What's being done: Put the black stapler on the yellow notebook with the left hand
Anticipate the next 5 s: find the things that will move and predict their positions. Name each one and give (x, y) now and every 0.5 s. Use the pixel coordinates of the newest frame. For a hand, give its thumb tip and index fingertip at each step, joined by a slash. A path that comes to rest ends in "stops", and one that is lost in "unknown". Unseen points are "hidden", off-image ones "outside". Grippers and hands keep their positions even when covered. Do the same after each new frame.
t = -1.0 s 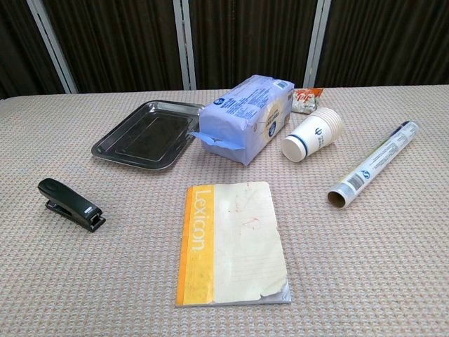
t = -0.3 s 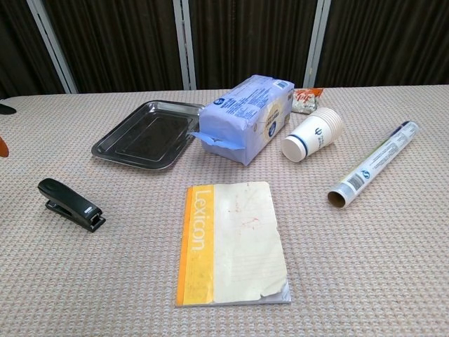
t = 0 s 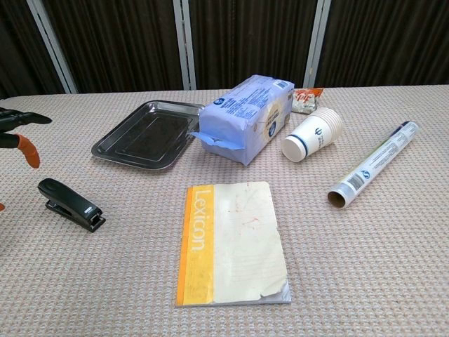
black stapler: (72, 204) (72, 204) (72, 204) (74, 204) (83, 194) (135, 169) (227, 143) (232, 167) (224, 194) (242, 224) (246, 230)
silver five-fingered robot hand: (4, 206)/(37, 167) (44, 220)/(75, 183) (53, 224)/(79, 193) (72, 214)/(89, 198) (79, 199)/(94, 185) (128, 172)/(145, 155) (220, 145)/(240, 122) (223, 169)/(245, 148) (218, 197)/(239, 179) (226, 215)/(251, 196) (206, 204)/(245, 170)

